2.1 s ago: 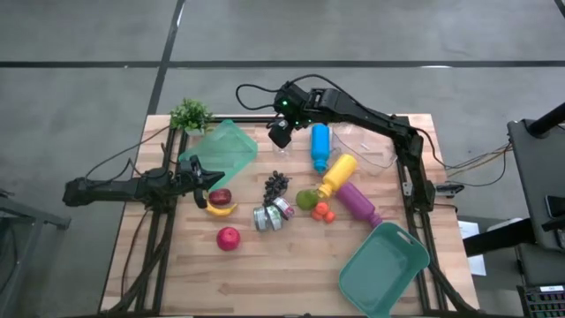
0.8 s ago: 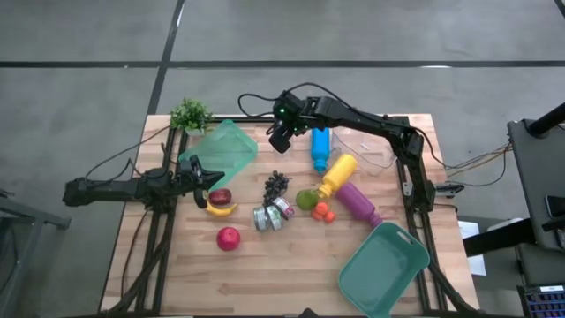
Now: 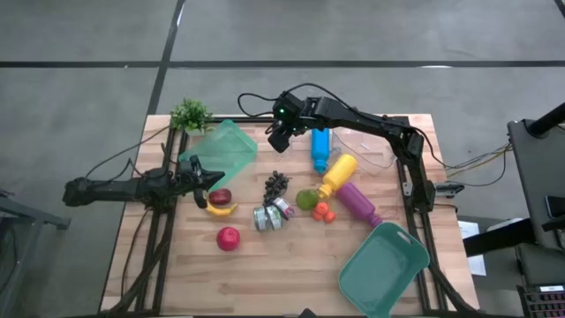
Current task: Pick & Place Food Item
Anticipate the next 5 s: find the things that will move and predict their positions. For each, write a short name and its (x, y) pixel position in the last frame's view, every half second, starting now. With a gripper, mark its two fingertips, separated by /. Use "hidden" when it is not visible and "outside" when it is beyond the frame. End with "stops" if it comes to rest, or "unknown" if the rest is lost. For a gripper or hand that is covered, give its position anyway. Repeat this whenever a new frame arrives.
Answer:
clear bottle with black cap: (282, 139) (282, 139) (282, 139) (282, 137) (289, 130) (317, 121) (345, 114) (364, 121) (369, 131) (371, 137) (374, 143)
robot's right gripper: (275, 136)/(287, 124) (276, 136)/(287, 124) (276, 136)/(287, 123) (276, 134)/(288, 122) (279, 126)/(291, 114) (302, 110)/(316, 97) (339, 106)/(356, 95) (357, 116)/(377, 107) (358, 127)/(377, 119) (367, 136)/(386, 131) (372, 146)/(391, 141)

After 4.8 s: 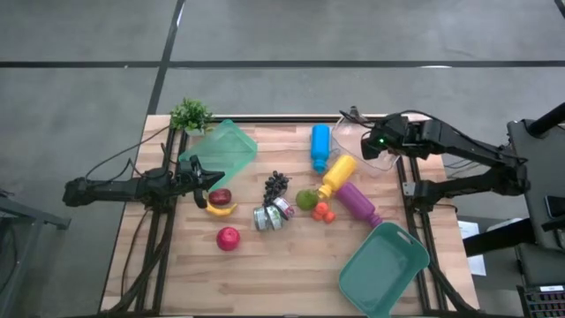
clear bottle with black cap: (373, 141) (376, 145) (377, 147) (374, 141) (367, 132) (362, 124) stops
robot's right gripper: (371, 143)/(389, 138) (375, 149)/(393, 145) (376, 150)/(394, 146) (374, 140)/(392, 136) (363, 124)/(381, 119) (356, 113)/(372, 107) (356, 112)/(372, 106) (355, 112)/(373, 106) (357, 109)/(377, 102) (365, 97)/(387, 91) (358, 104)/(380, 98)

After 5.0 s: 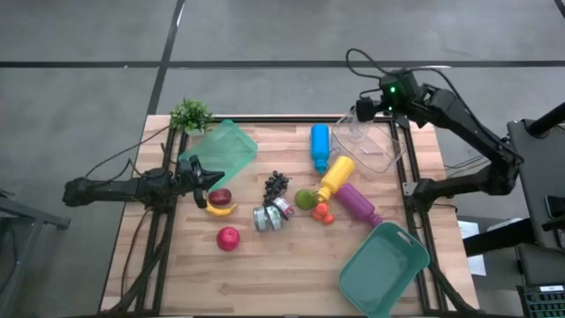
yellow bottle: (336, 177) (336, 177) (336, 177) (336, 177) (336, 177) (336, 177) (336, 177) (336, 177) (338, 179) (345, 187) (353, 195)
purple bottle: (358, 204) (358, 204) (358, 204) (358, 204) (358, 204) (358, 204) (358, 204) (358, 204) (359, 205) (369, 211) (380, 220)
robot's right gripper: (358, 104)/(380, 98) (346, 124)/(368, 122) (338, 146)/(359, 141) (318, 157)/(338, 151) (307, 166)/(329, 164) (306, 172)/(328, 172) (313, 170)/(335, 171) (312, 168)/(334, 168) stops

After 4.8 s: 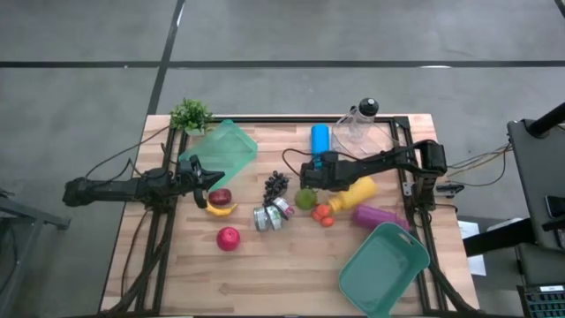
blue bottle: (320, 148) (320, 148) (320, 148) (320, 148) (320, 148) (320, 147) (319, 147) (323, 148) (328, 149) stops
robot's right gripper: (313, 165)/(333, 166) (310, 165)/(331, 165) (310, 168)/(329, 167) (310, 165)/(330, 165) (311, 168)/(331, 168) (314, 167)/(327, 167) (315, 167)/(326, 167) (317, 167)/(328, 165) (328, 167)/(339, 165) (341, 166)/(352, 161) (336, 164)/(346, 159)

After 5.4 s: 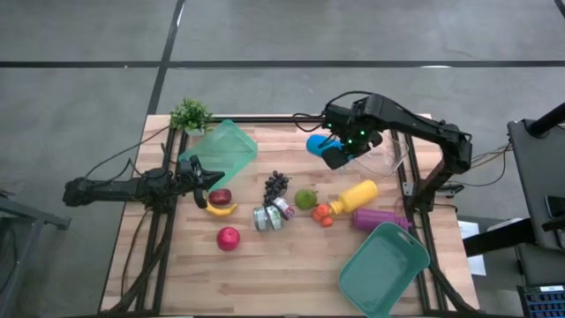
blue bottle: (330, 148) (338, 167) (347, 179) (352, 188) (353, 187) (353, 187) (353, 187) (354, 186) (355, 186) (355, 186) (350, 181)
robot's right gripper: (339, 165)/(349, 160) (347, 182)/(357, 176) (354, 191)/(366, 187) (359, 198)/(370, 194) (357, 196)/(370, 192) stops

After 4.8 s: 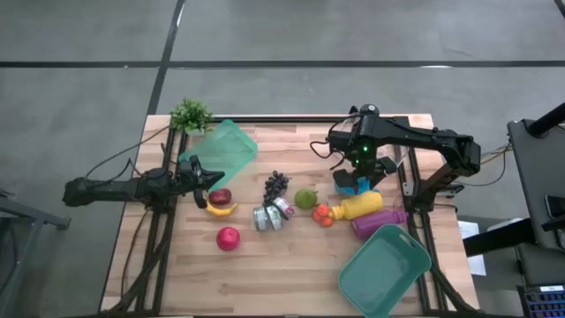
blue bottle: (356, 186) (341, 173) (327, 159) stops
robot's right gripper: (356, 194)/(370, 190) (354, 194)/(371, 189) (351, 190)/(367, 184) (336, 167)/(352, 158) (336, 170)/(354, 161) (338, 170)/(354, 165) (319, 153)/(333, 142) (309, 157)/(321, 143) (316, 156)/(332, 144) (330, 163)/(347, 154) (320, 152)/(337, 151)

